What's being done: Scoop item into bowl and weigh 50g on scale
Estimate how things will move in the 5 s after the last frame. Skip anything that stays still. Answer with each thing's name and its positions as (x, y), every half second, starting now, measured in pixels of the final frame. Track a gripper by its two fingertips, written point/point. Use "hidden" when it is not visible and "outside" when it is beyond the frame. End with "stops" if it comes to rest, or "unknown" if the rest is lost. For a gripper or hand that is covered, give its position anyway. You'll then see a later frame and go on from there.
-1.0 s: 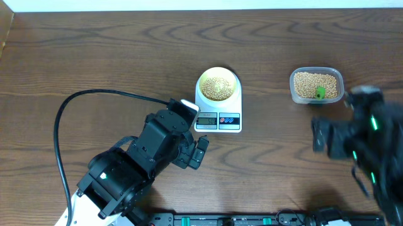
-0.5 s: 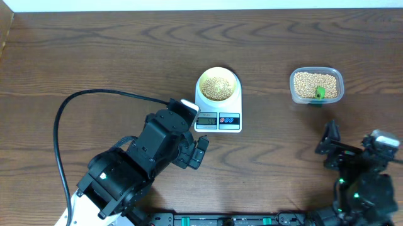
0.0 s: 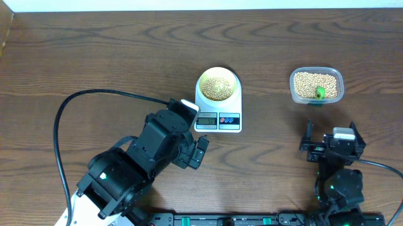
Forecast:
robot's left gripper: (172, 120)/(205, 138) (172, 120)/(205, 138) (172, 120)/(205, 138) (172, 120)/(205, 138) (172, 120)/(205, 138) (172, 120)/(205, 138) (160, 122)/(195, 139) (86, 144)/(130, 144) (103, 126)/(141, 125) (131, 124)/(165, 133) (142, 127)/(172, 134)
robot's right gripper: (310, 121)/(348, 124) (321, 124)/(356, 132) (302, 129)/(336, 129) stops

